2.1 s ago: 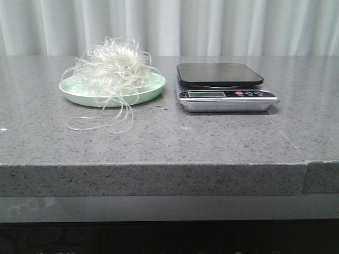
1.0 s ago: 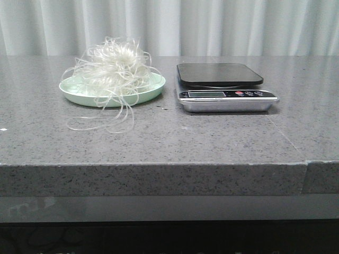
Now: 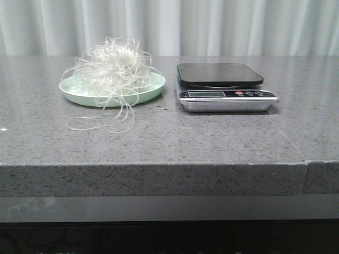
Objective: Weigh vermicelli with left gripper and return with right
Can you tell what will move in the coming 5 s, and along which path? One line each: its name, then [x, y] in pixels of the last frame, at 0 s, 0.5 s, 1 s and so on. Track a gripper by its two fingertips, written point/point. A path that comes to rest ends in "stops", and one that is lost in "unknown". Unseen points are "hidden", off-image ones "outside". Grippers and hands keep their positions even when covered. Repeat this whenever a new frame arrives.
white vermicelli bundle: [112, 73] [112, 73] [114, 73] [115, 74] [117, 75] [117, 72] [115, 49] [162, 25] [213, 24] [230, 34] [228, 44]
left black gripper: outside outside outside outside [88, 73]/[122, 57] [101, 52]/[116, 48] [101, 5]/[112, 2] outside outside outside outside

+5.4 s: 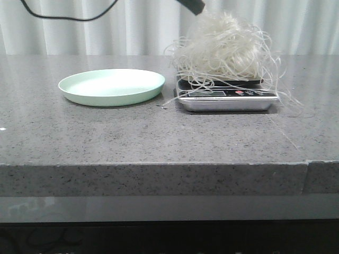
white vermicelli bundle: [226, 52] [229, 54] [232, 56] [233, 56] [233, 56] [233, 56] [233, 56] [233, 56] [233, 56] [233, 58] [229, 54]
right black gripper: outside outside outside outside outside outside outside outside [226, 38]/[261, 35] [214, 59]/[246, 53] [226, 49]/[241, 42]

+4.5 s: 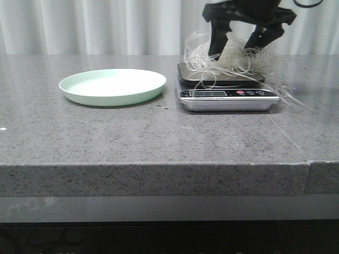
white vermicelli bundle: [233, 58] [228, 54] [221, 35] [189, 31] [120, 38] [114, 56] [119, 63] [122, 67] [122, 68] stops
right black gripper: [213, 59]/[246, 53] [226, 48]/[241, 42] [224, 12]/[237, 11] outside outside outside [114, 27]/[138, 28] [108, 22]/[143, 30] outside outside outside

